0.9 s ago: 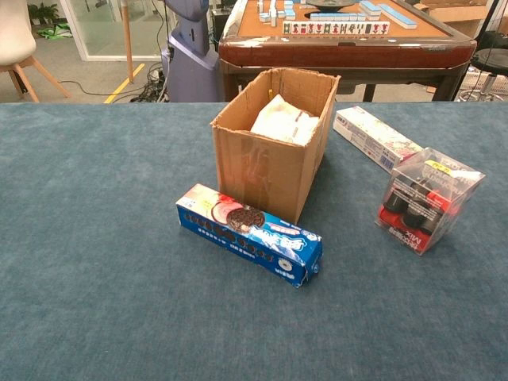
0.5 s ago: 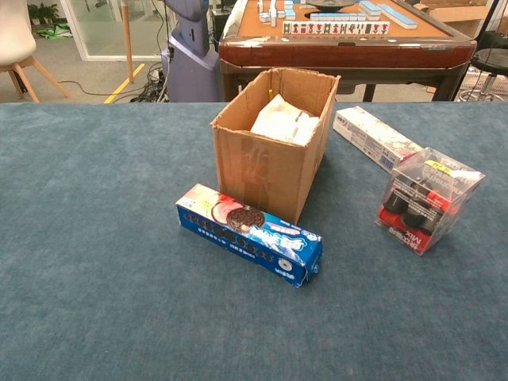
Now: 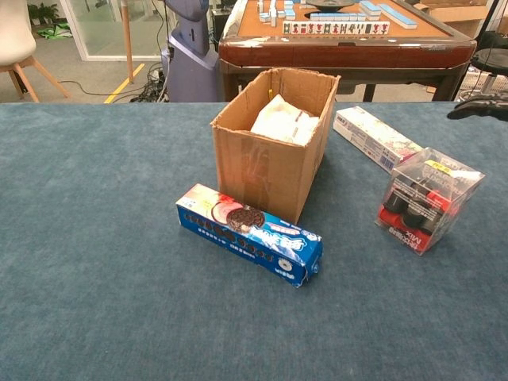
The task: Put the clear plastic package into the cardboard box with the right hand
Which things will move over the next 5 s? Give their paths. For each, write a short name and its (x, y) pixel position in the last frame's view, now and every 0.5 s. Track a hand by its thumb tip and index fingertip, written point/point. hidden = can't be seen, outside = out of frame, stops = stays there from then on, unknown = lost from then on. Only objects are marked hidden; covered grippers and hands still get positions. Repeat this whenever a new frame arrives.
clear plastic package with red and black capsules: (429, 201) (428, 201) (424, 200) (428, 194) (399, 102) (331, 55) (300, 54) (299, 67) (292, 88) (287, 102) (287, 102)
right robot hand: (506, 190)/(448, 116) (456, 203)/(389, 128) (437, 227)/(370, 155) (435, 220)/(392, 172) (418, 133)/(366, 68) (339, 83)/(296, 21) (301, 82)/(267, 23) (294, 90)/(267, 17) (302, 84)/(281, 2) (412, 94)/(421, 5) outside

